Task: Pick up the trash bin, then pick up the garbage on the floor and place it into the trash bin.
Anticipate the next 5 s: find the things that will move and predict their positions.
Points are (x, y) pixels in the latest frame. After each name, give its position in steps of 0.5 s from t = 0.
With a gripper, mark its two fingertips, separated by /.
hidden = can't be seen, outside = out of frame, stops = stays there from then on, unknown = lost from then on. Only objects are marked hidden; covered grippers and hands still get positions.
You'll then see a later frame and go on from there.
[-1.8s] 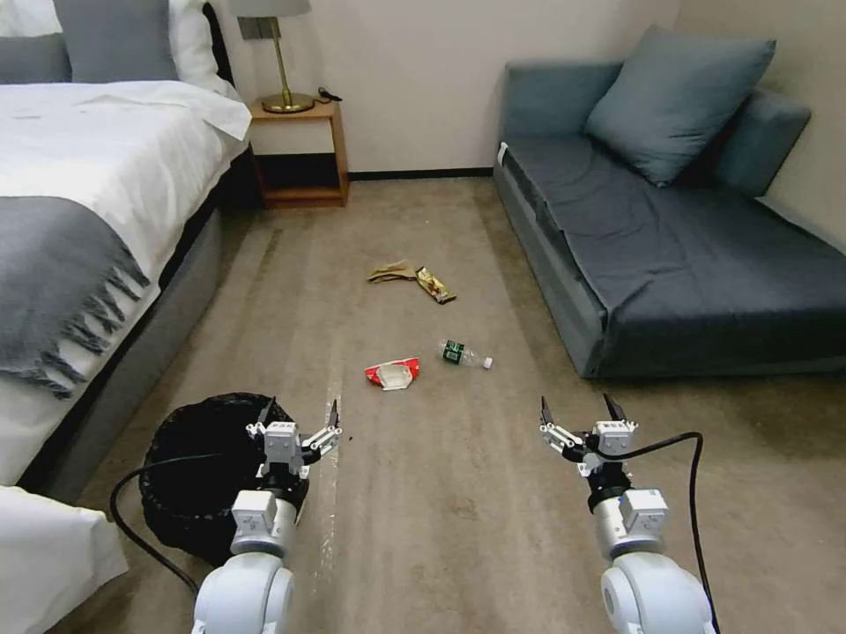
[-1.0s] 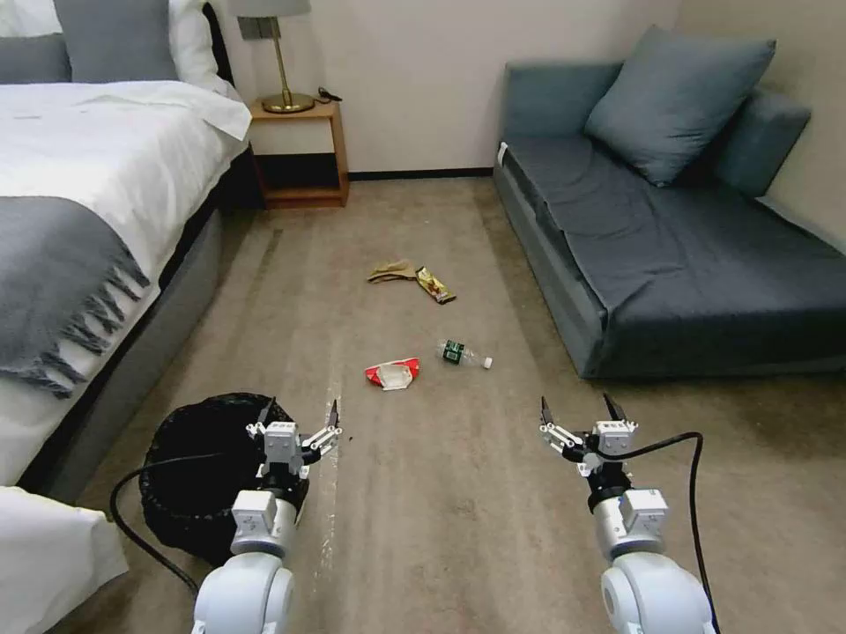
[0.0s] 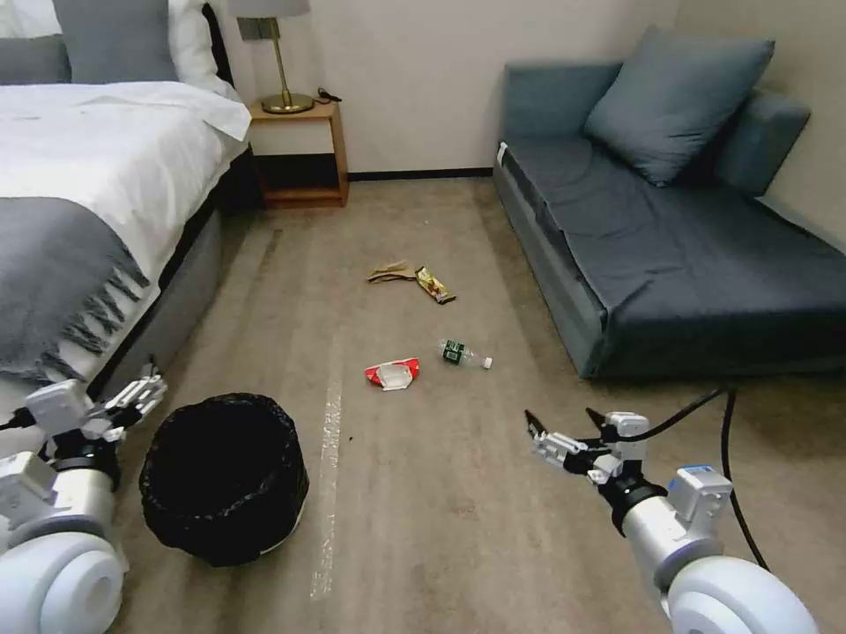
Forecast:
trash bin with black liner: (225, 478) (225, 478) (225, 478) (225, 478) (226, 479) (226, 481) (204, 472) (180, 472) (158, 466) (151, 452) (154, 444)
robot's left gripper: (80, 383)/(157, 358) (69, 396)/(145, 370) (95, 466)/(157, 428) (122, 520)/(177, 478) (155, 516)/(200, 476) (172, 508)/(197, 483) (136, 476)/(140, 473) (120, 478)/(125, 475) (79, 455)/(85, 453) (74, 441)/(81, 439) (81, 435)/(87, 433)
robot's right gripper: (592, 410)/(531, 410) (577, 411)/(519, 411) (572, 403)/(514, 403) (573, 397)/(516, 398) (555, 401)/(500, 405) (554, 403)/(499, 408) (553, 405)/(498, 410) (549, 407)/(494, 411) (540, 396)/(487, 398) (550, 397)/(497, 397) (565, 404)/(513, 402)

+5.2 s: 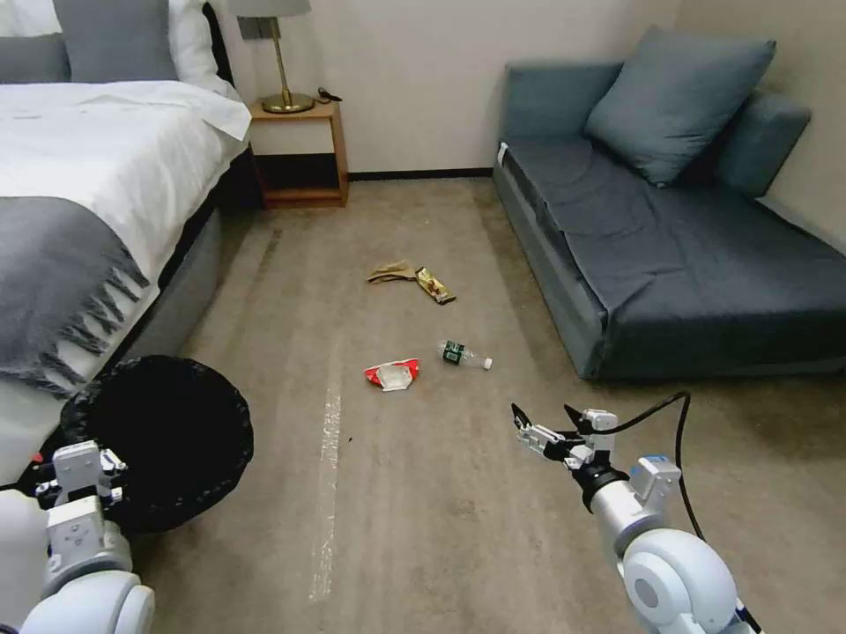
trash bin with black liner: (156, 442) (171, 436) (184, 432) (186, 429) (186, 426) (186, 426) (184, 430) (184, 430) (187, 426) (190, 423) (190, 438)
red and white wrapper: (393, 374) (391, 395) (390, 416) (388, 442) (386, 468) (384, 486) (382, 501) (381, 514) (381, 519) stops
clear plastic bottle with green label: (464, 354) (465, 375) (467, 394) (469, 418) (471, 442) (473, 460) (474, 473) (475, 484) (475, 489) stops
crumpled brown paper: (391, 272) (391, 285) (390, 296) (388, 310) (386, 324) (385, 334) (383, 342) (383, 348) stops
gold snack wrapper: (435, 285) (435, 298) (435, 312) (436, 327) (436, 342) (436, 352) (436, 360) (436, 366) stops
robot's left gripper: (84, 435)/(90, 433) (94, 430)/(100, 428) (115, 423)/(120, 422) (118, 420)/(123, 419) (118, 418)/(123, 417) (118, 418)/(123, 416) (115, 422)/(121, 421) (115, 422)/(121, 421) (113, 425)/(118, 424) (119, 419)/(124, 418) (120, 434)/(126, 433)
robot's right gripper: (567, 408)/(516, 406) (563, 408)/(512, 406) (553, 408)/(503, 408) (546, 408)/(495, 410) (541, 410)/(491, 413) (534, 412)/(484, 416) (533, 412)/(483, 417) (530, 414)/(481, 419) (525, 416)/(478, 425) (459, 418)/(423, 445) (390, 469)/(361, 507)

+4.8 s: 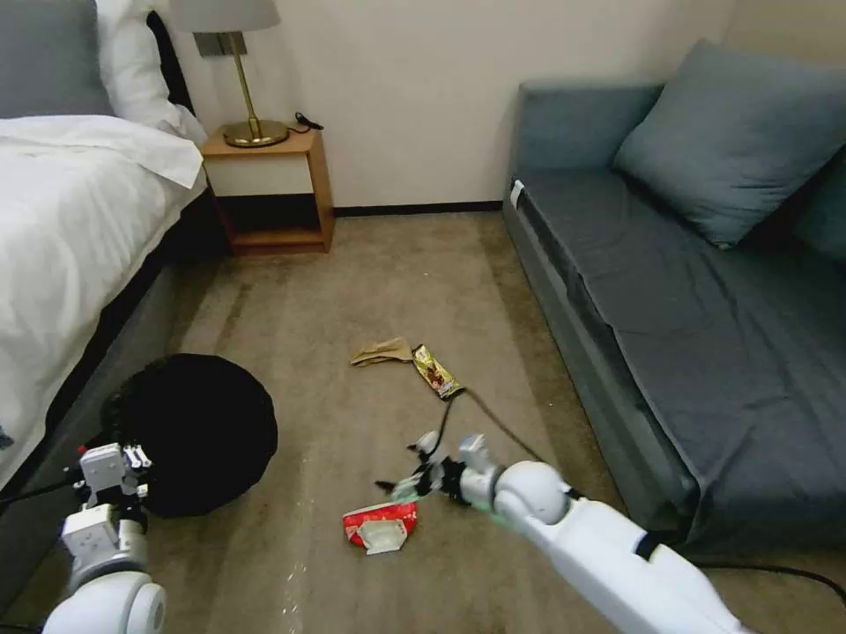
trash bin with black liner: (189, 435) (192, 442) (196, 436) (197, 438) (199, 440) (204, 443) (211, 445) (239, 440) (262, 440) stops
red and white wrapper: (381, 524) (381, 524) (381, 524) (380, 523) (380, 521) (373, 477) (362, 404) (295, 390) (263, 408) (264, 414) (262, 440)
robot's left gripper: (122, 430)/(127, 428) (125, 438)/(130, 437) (125, 431)/(131, 430) (130, 433)/(136, 431) (133, 436)/(138, 434) (129, 438)/(135, 437) (144, 440)/(149, 439) (180, 435)/(185, 434) (200, 433)/(204, 432) (210, 430)/(215, 429) (206, 430)/(211, 429)
robot's right gripper: (408, 450)/(376, 484) (377, 496)/(351, 540) (373, 502)/(349, 546) (387, 505)/(369, 544) (382, 515)/(374, 531) (389, 507)/(387, 510) (362, 406)/(359, 408) (280, 372)/(276, 374) (260, 408)/(256, 411) (265, 417)/(249, 429) (287, 409)/(247, 438)

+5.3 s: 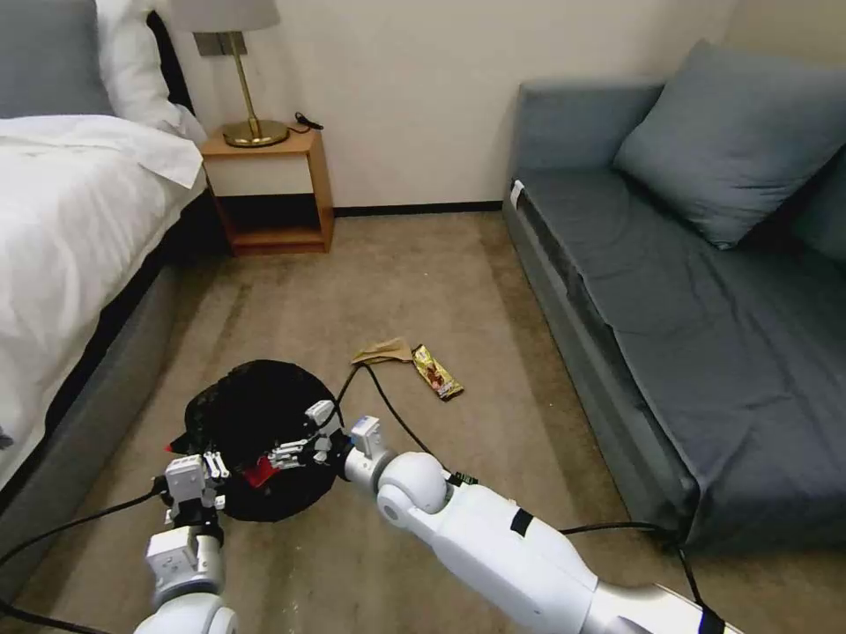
trash bin with black liner: (264, 440) (258, 442) (259, 444) (265, 449) (261, 450) (260, 452) (264, 453) (270, 453) (274, 454) (267, 452) (256, 448)
red and white wrapper: (258, 470) (257, 468) (256, 469) (264, 473) (259, 475) (258, 476) (263, 478) (269, 479) (273, 482) (266, 481) (256, 479)
clear plastic bottle with green label: (476, 494) (476, 494) (476, 494) (476, 494) (475, 494) (451, 480) (360, 445) (292, 429) (284, 433) (277, 441) (271, 450)
robot's left gripper: (203, 432)/(208, 431) (195, 433)/(199, 432) (196, 434)/(201, 433) (205, 442)/(209, 441) (200, 442)/(205, 440) (194, 443)/(199, 442) (201, 445)/(206, 444) (214, 445)/(219, 444) (215, 444)/(220, 443) (214, 442)/(219, 440) (193, 436)/(198, 435)
robot's right gripper: (304, 405)/(260, 438) (390, 417)/(357, 455) (452, 461)/(424, 499) (482, 466)/(457, 502) (478, 477)/(462, 500) (456, 481)/(449, 491) (362, 421)/(352, 428) (269, 419)/(256, 428) (277, 424)/(260, 437) (290, 418)/(249, 451) (324, 391)/(279, 422)

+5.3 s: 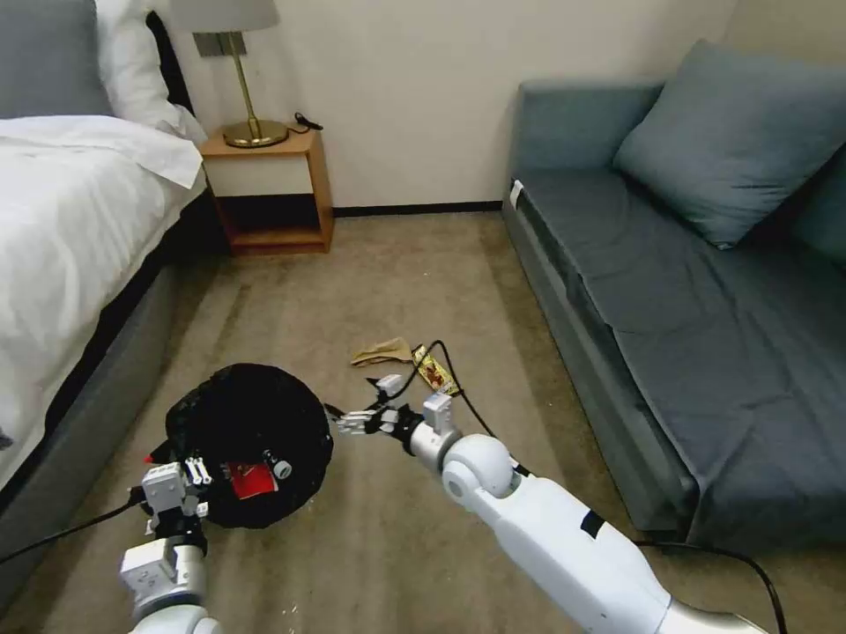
trash bin with black liner: (249, 445) (247, 444) (248, 445) (249, 446) (247, 445) (246, 442) (243, 441) (234, 440) (229, 440) (221, 440) (208, 440)
red and white wrapper: (249, 478) (248, 477) (248, 479) (249, 480) (247, 478) (246, 476) (244, 475) (237, 474) (232, 474) (225, 475) (213, 475)
clear plastic bottle with green label: (267, 456) (266, 455) (267, 455) (267, 457) (265, 455) (264, 452) (261, 452) (254, 451) (249, 450) (243, 451) (231, 452)
crumpled brown paper: (382, 353) (382, 353) (382, 359) (380, 372) (379, 390) (376, 412) (374, 440) (373, 458) (372, 467) stops
gold snack wrapper: (436, 372) (436, 372) (436, 379) (436, 394) (437, 414) (439, 440) (441, 470) (443, 492) (444, 501) stops
robot's left gripper: (186, 437)/(191, 435) (184, 435)/(189, 434) (184, 436)/(189, 435) (186, 437)/(191, 436) (184, 436)/(189, 434) (183, 433)/(188, 432) (179, 433)/(184, 432) (172, 433)/(176, 431) (165, 435)/(170, 433) (157, 433)/(162, 432) (141, 432)/(146, 431)
robot's right gripper: (370, 380)/(329, 405) (400, 384)/(361, 405) (399, 384)/(361, 406) (399, 386)/(361, 409) (397, 387)/(359, 410) (397, 385)/(359, 408) (395, 385)/(357, 409) (394, 392)/(357, 417) (394, 400)/(358, 427) (394, 408)/(363, 439) (389, 421)/(368, 459)

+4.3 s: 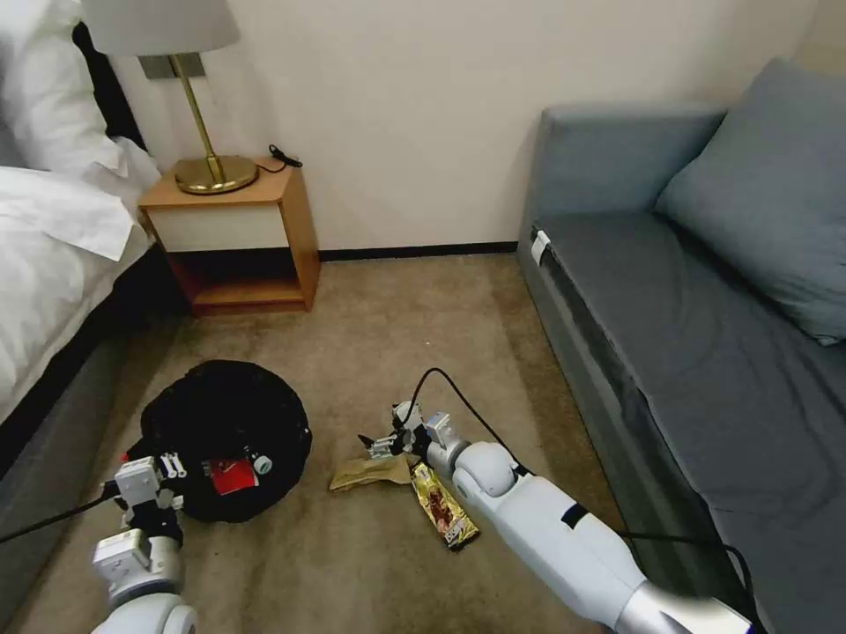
trash bin with black liner: (226, 440) (213, 440) (208, 439) (208, 438) (209, 437) (207, 439) (207, 441) (208, 442) (208, 442) (212, 440) (219, 438)
red and white wrapper: (230, 474) (218, 475) (213, 475) (214, 474) (215, 473) (212, 476) (212, 478) (213, 478) (214, 478) (218, 476) (223, 474)
crumpled brown paper: (371, 472) (371, 472) (373, 471) (376, 470) (379, 469) (374, 465) (372, 447) (373, 431) (373, 419) (364, 391) (340, 355)
robot's left gripper: (162, 433)/(166, 432) (146, 434)/(151, 433) (140, 432)/(145, 430) (138, 432)/(143, 430) (141, 430)/(146, 429) (139, 433)/(144, 431) (141, 435)/(146, 433) (139, 438)/(144, 436) (141, 435)/(146, 433) (147, 433)/(152, 432) (155, 429)/(160, 428)
robot's right gripper: (394, 407)/(360, 436) (393, 414)/(369, 450) (395, 428)/(377, 466) (392, 444)/(380, 473) (392, 451)/(388, 458) (386, 448)/(385, 448) (375, 425)/(375, 425) (378, 414)/(378, 414) (378, 408)/(378, 408) (375, 375)/(375, 375) (346, 339)/(346, 339)

